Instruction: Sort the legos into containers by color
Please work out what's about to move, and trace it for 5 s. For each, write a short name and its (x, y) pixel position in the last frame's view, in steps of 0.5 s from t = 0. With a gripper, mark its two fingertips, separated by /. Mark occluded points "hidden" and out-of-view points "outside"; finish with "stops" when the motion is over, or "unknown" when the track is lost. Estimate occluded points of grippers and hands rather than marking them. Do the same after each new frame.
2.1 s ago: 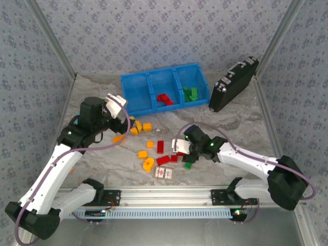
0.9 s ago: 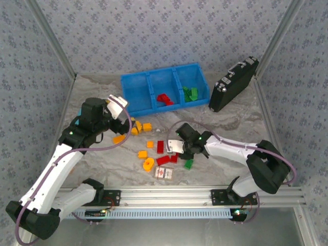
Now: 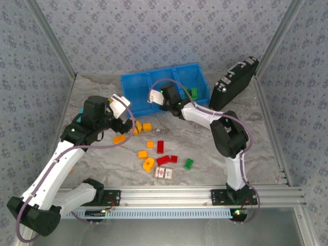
green lego brick: (189, 163) (189, 163) (189, 163) (189, 163) (189, 163) hidden hidden hidden hidden hidden (188, 88)
robot's right gripper: (163, 98)/(164, 95) (163, 93)/(166, 86) (184, 104)/(191, 99) (202, 151)/(209, 154) (193, 160)/(203, 166) (187, 160)/(198, 166) (184, 162)/(194, 167) (187, 158)/(191, 160) (196, 129)/(199, 130) (193, 81)/(197, 82) (187, 81)/(194, 82)

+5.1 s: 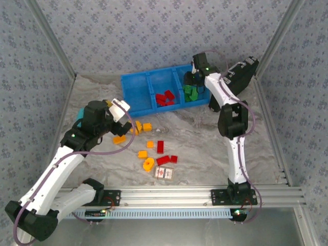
small red square lego brick: (174, 159) (174, 159) (174, 159) (174, 159) (174, 159) hidden hidden hidden hidden (168, 99) (168, 99)
robot's right gripper: (187, 81)/(194, 82) (178, 96)/(188, 96) (170, 140)/(180, 139) (173, 153)/(183, 154) (171, 157)/(181, 158) (176, 160)/(182, 161) (176, 141)/(182, 141) (164, 99)/(168, 98) (163, 98)/(170, 97) (161, 119)/(170, 117) (157, 141)/(168, 140)

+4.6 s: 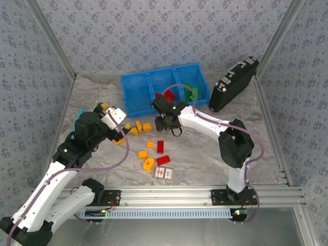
red rectangular lego brick: (160, 147) (160, 147) hidden hidden hidden hidden (161, 98) hidden (161, 98) stops
robot's right gripper: (161, 126)/(171, 124) (156, 143)/(167, 142) (159, 147)/(167, 146) (164, 143)/(169, 143) (161, 96)/(166, 95) (164, 90)/(170, 90) (157, 94)/(165, 92) (158, 123)/(164, 114) (168, 158)/(165, 142) (166, 165)/(162, 151) (166, 163)/(163, 153)

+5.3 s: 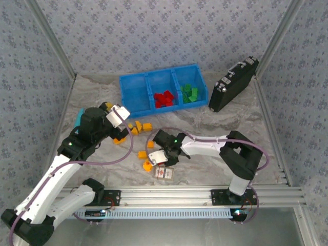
red rectangular lego brick: (163, 160) (165, 149) (163, 122) (162, 96) (164, 90) (165, 85) stops
robot's left gripper: (113, 107)/(129, 123) (112, 108)/(129, 123) (112, 109)/(129, 123) (119, 112)/(136, 123) (131, 115)/(148, 119) (141, 123)/(154, 125) (143, 125)/(155, 127) (144, 125)/(155, 127) (147, 125)/(154, 126) (147, 125)/(153, 126) (139, 98)/(146, 99)
robot's right gripper: (166, 162)/(164, 155) (169, 151)/(168, 146) (167, 105)/(168, 100) (167, 93)/(169, 89) (165, 96)/(170, 86) (171, 79)/(188, 68) (184, 86)/(204, 80) (190, 100)/(209, 96) (193, 102)/(213, 98) (195, 102)/(215, 99) (194, 104)/(213, 101)

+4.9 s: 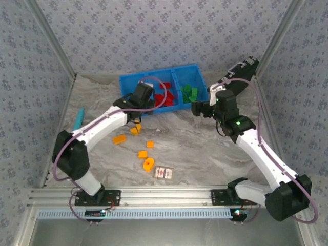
small yellow square lego brick: (150, 144) (150, 144) (150, 144) (150, 144) (150, 144) (150, 143) (149, 139) (145, 125) (136, 102) (135, 105) (138, 106)
robot's left gripper: (143, 103)/(150, 104) (131, 97)/(137, 98) (131, 96)/(141, 97) (127, 88)/(138, 89) (99, 83)/(113, 84) (95, 95)/(110, 96) (96, 99)/(111, 100) (100, 126)/(114, 127) (108, 131)/(124, 138) (113, 133)/(126, 146) (113, 134)/(124, 148)
robot's right gripper: (195, 103)/(214, 100) (173, 128)/(187, 117) (159, 151)/(165, 133) (153, 157)/(154, 138) (150, 152)/(150, 138) (149, 145)/(149, 135) (149, 143)/(149, 138) (146, 130)/(147, 126) (135, 102)/(136, 97) (134, 107)/(135, 100) (134, 99)/(135, 89)

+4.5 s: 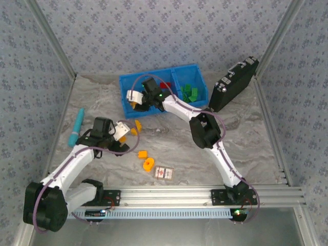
small yellow square lego brick: (135, 105) (138, 106) (141, 107) stops
long yellow lego brick: (119, 139) (120, 138) (120, 138) (121, 137) (121, 135) (126, 117) hidden hidden hidden (140, 100) (140, 100)
robot's left gripper: (113, 133)/(126, 146) (113, 134)/(124, 148) (114, 133)/(123, 145) (117, 135)/(122, 142) (119, 136)/(122, 140) (122, 117)/(126, 121) (135, 94)/(139, 98) (137, 95)/(142, 99) (133, 91)/(143, 98) (114, 83)/(129, 92) (97, 96)/(115, 106)
robot's right gripper: (134, 107)/(135, 100) (134, 99)/(135, 89) (137, 91)/(137, 81) (141, 99)/(141, 89) (145, 102)/(145, 92) (155, 122)/(156, 111) (160, 161)/(161, 147) (160, 173)/(161, 156) (160, 174)/(161, 154) (154, 171)/(155, 151) (150, 173)/(149, 154)

